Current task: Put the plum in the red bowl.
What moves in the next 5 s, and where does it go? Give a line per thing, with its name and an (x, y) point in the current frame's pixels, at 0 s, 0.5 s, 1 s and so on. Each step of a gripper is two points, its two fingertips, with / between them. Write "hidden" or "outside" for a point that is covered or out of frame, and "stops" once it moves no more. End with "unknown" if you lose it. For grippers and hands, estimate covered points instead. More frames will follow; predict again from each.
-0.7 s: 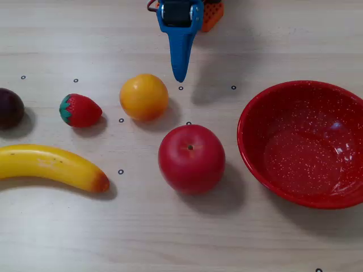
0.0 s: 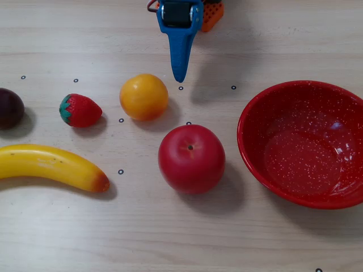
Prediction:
dark purple plum: (4, 108) (4, 108) (4, 108) (4, 108) (4, 108) (4, 109) (4, 111) (2, 113) (2, 112) hidden (109, 6)
blue gripper: (180, 81)/(180, 78) (119, 63)/(117, 61) (60, 53)/(57, 48) (10, 73)/(11, 57) (0, 93)/(5, 74) (0, 113)/(7, 92) (0, 119)/(11, 98) (0, 122)/(11, 101) (0, 121)/(10, 99) outside (113, 23)/(115, 3)

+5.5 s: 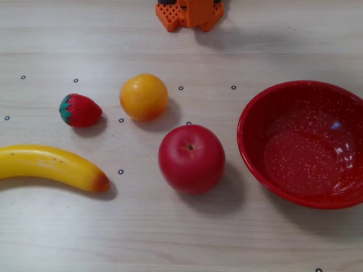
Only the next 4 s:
dark purple plum: hidden (316, 67) (300, 134) (321, 138) (329, 136) (312, 129) (296, 126) (304, 130) (295, 129)
blue gripper: outside (348, 94)/(297, 60) (357, 134)/(289, 97) (320, 89)/(282, 67) (221, 27)/(221, 23) (166, 32)/(167, 29) (172, 58)/(172, 55) (175, 81)/(175, 78) (175, 81)/(175, 78)

